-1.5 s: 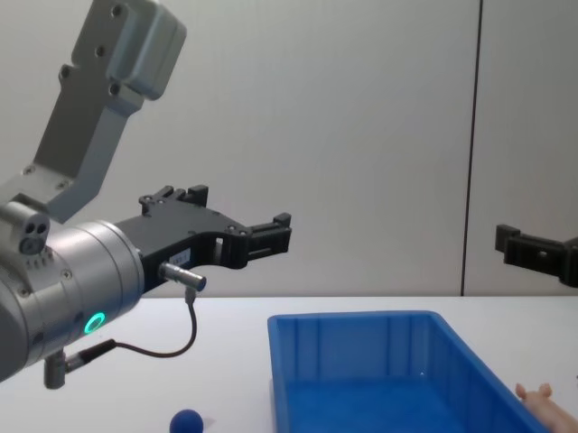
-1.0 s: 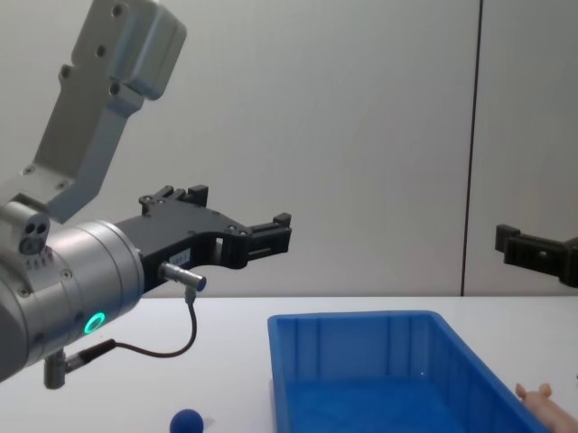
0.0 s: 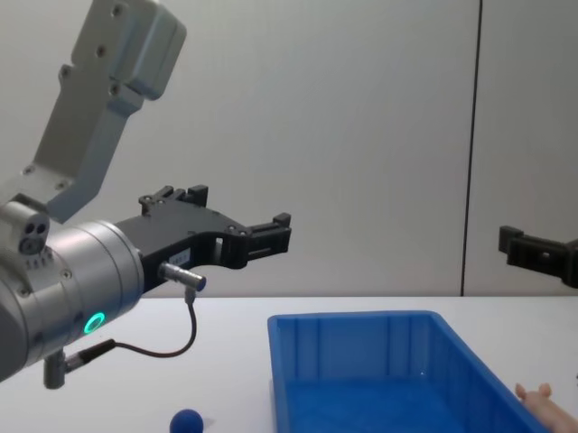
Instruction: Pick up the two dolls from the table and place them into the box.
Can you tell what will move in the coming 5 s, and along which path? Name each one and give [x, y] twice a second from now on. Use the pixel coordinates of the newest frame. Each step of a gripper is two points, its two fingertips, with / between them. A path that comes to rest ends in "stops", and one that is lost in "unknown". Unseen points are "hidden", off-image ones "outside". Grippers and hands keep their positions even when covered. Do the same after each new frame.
brown toy lion: hidden hidden hidden hidden hidden hidden hidden [555, 284] [472, 334] [389, 384] [366, 402]
right gripper: [506, 240]/[576, 221] outside outside outside outside outside outside [547, 303]/[574, 294] [472, 305]/[509, 293] [396, 308]/[444, 292] [397, 314]/[472, 290]

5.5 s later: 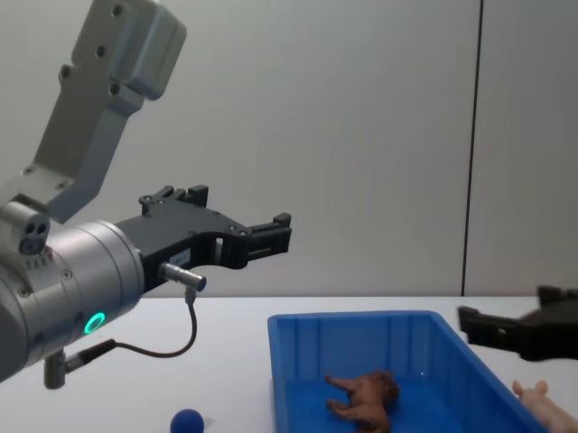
brown toy lion: [366, 402] [366, 402] [366, 402] [366, 402] [366, 402] [366, 402] [366, 402] [366, 402] [354, 400] [349, 400] [348, 400]
pink toy pig: [546, 410] [546, 410] [547, 410] [547, 410] [548, 410] [551, 409] [537, 354] [459, 292] [453, 379] [446, 416] [438, 420]
right gripper: [464, 318]/[545, 299] [513, 356]/[566, 337] [544, 386]/[576, 369] [546, 403]/[576, 389] [548, 421]/[576, 409] [548, 430]/[576, 419] [527, 370]/[556, 358] [448, 306]/[477, 296] [420, 315]/[466, 304] [436, 308]/[488, 295] [481, 290]/[533, 275]

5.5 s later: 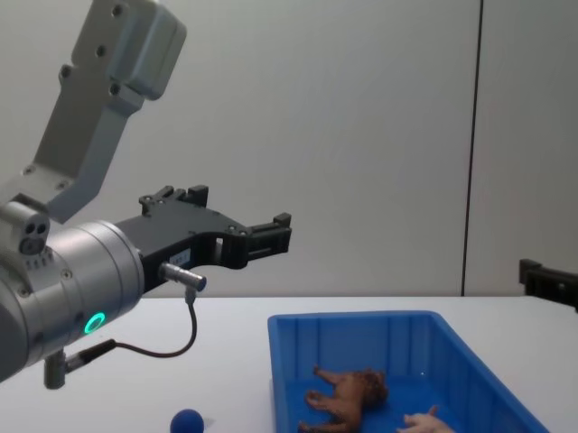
blue toy pawn: [187, 428] [187, 428] [187, 428] [187, 428] [187, 428] [187, 428] [186, 420] [207, 351] [261, 281] [303, 267] hidden
left gripper: [201, 198]/[284, 230] [179, 221]/[263, 252] [144, 280]/[229, 305] [134, 342]/[218, 364] [143, 380]/[224, 400] [161, 411]/[219, 424] [169, 405]/[208, 411] [192, 331]/[226, 336] [248, 246]/[282, 252] [307, 196]/[353, 205] [344, 168]/[414, 180]
right gripper: [526, 272]/[576, 254] [542, 269]/[576, 251] [546, 268]/[576, 250] stops

